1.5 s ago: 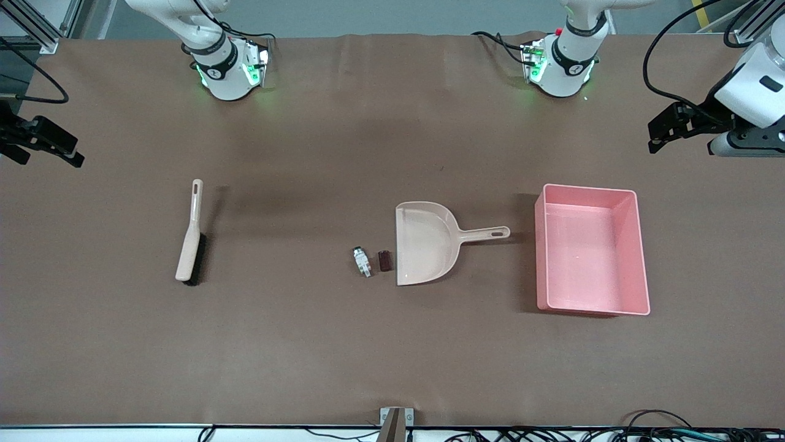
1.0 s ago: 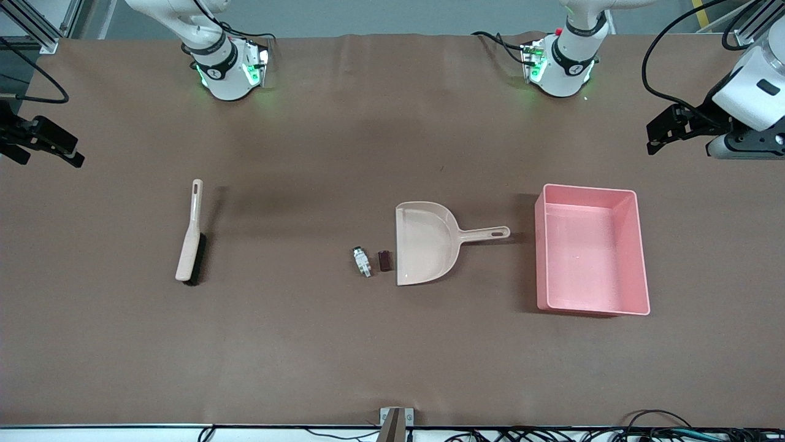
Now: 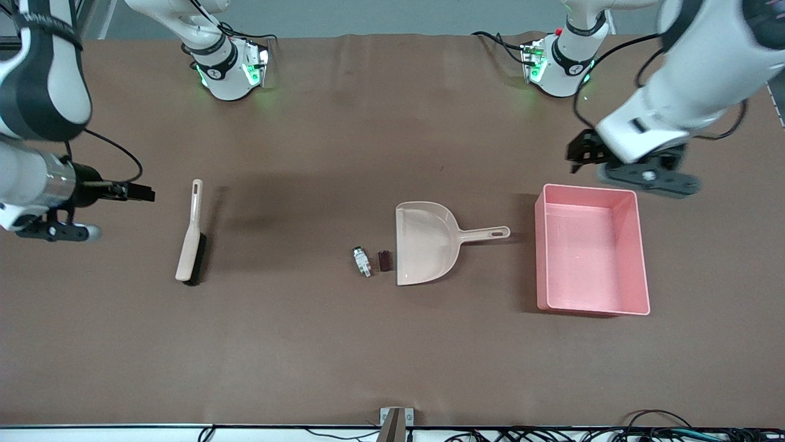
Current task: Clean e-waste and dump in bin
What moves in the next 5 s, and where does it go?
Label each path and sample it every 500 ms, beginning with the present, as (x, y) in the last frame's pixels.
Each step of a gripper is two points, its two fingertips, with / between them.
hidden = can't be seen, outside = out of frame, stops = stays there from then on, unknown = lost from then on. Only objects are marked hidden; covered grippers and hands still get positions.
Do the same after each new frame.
beige hand brush: (191, 236) (191, 236) (191, 236) (191, 236) (193, 236) (194, 236) (203, 240) (244, 238) (281, 240) (318, 242) (338, 242)
robot's left gripper: (574, 171)/(623, 182) (507, 189)/(544, 212) (468, 201)/(486, 229) (471, 216)/(477, 242) (474, 224)/(477, 249) (474, 226)/(476, 248) (472, 229)/(474, 245) (472, 233)/(473, 245) stops
robot's right gripper: (111, 193)/(151, 196) (109, 210)/(150, 213) (146, 228)/(181, 230) (169, 238)/(201, 239) (179, 239)/(204, 241) (186, 240)/(200, 241) (194, 246)/(209, 246) (238, 245)/(252, 244) (284, 246)/(299, 245) (311, 249)/(326, 248) (330, 248)/(345, 247)

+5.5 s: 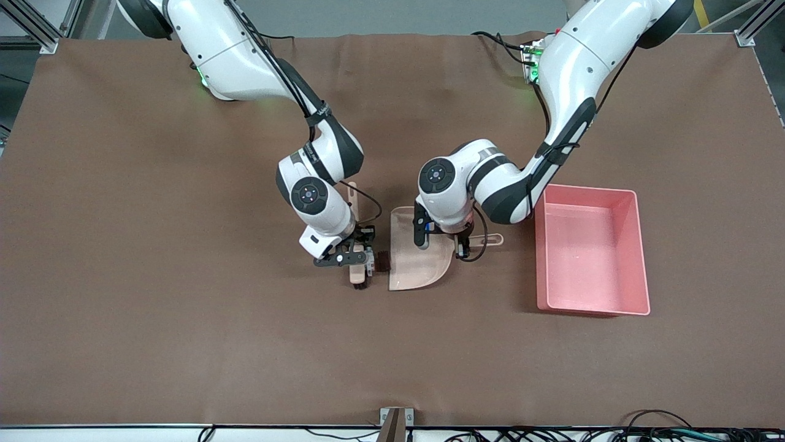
beige hand brush: (357, 238) (379, 229) (388, 227) (343, 241) (244, 260) (198, 249) (180, 242) (184, 240) stops
beige dustpan: (429, 247) (429, 247) (429, 247) (426, 250) (413, 263) (413, 272) (432, 281) (494, 277) (569, 273) (629, 264) (660, 257)
white and green electronic component: (370, 262) (392, 258) (408, 253) (404, 254) (391, 266) (391, 273) (412, 281) (480, 272) (556, 265) (617, 255) (649, 249)
dark brown capacitor: (385, 260) (406, 259) (440, 257) (437, 260) (425, 275) (425, 284) (449, 290) (511, 284) (582, 279) (642, 269) (671, 262)
robot's left gripper: (465, 240)/(466, 251) (466, 240)/(466, 251) (466, 240)/(466, 251) (463, 244)/(463, 255) (450, 258)/(451, 269) (449, 267)/(450, 279) (475, 274)/(478, 287) (543, 266)/(547, 280) (622, 268)/(627, 283) (682, 262)/(685, 276) (720, 252)/(722, 265)
robot's right gripper: (350, 244)/(364, 242) (371, 234)/(385, 231) (384, 230)/(398, 227) (335, 250)/(350, 248) (227, 267)/(243, 267) (176, 250)/(192, 251) (171, 244)/(185, 245) (173, 246)/(188, 246) (130, 257)/(167, 259) (59, 221)/(107, 222) (31, 185)/(84, 186)

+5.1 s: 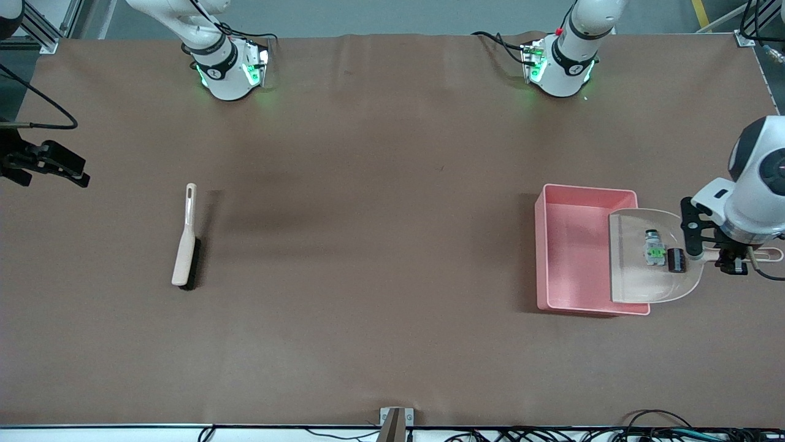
beige dustpan: (665, 255) (660, 260) (659, 269) (639, 282) (543, 271) (463, 252) (443, 244) (434, 244) stops
white and green electronic component: (654, 248) (598, 246) (554, 242) (554, 242) hidden (554, 242) stops
dark brown capacitor: (676, 260) (617, 250) (574, 250) hidden hidden (579, 250) stops
robot's left gripper: (721, 252)/(723, 265) (713, 253)/(714, 266) (722, 261)/(724, 275) (700, 269)/(705, 284) (597, 254)/(602, 268) (499, 236)/(502, 249) (486, 235)/(487, 247) (470, 238)/(471, 249) (469, 237)/(469, 248) (463, 227)/(468, 256) (490, 246)/(510, 278)
robot's right gripper: (32, 181)/(85, 182) (32, 167)/(84, 171) (46, 168)/(98, 173) (33, 180)/(85, 185) (35, 183)/(85, 189) (37, 182)/(87, 187) stops

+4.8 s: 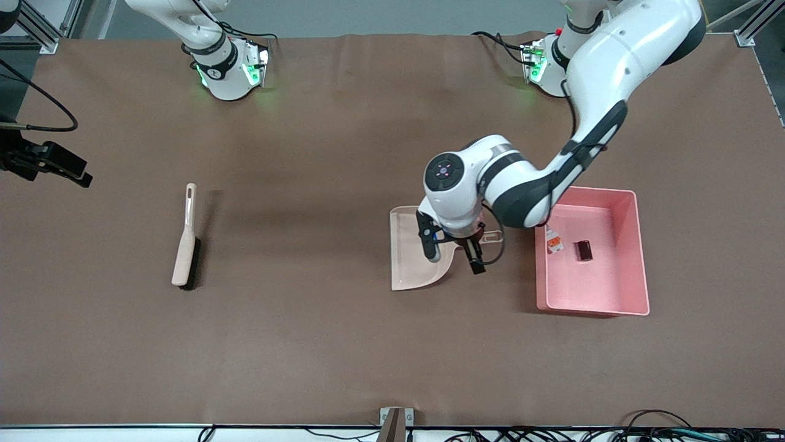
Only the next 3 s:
robot's left gripper: (469, 235)/(479, 267) (520, 257)/(556, 284) (575, 260)/(624, 275) (632, 218)/(685, 222) (656, 165)/(710, 165) (658, 127)/(709, 126) (655, 138)/(709, 138)

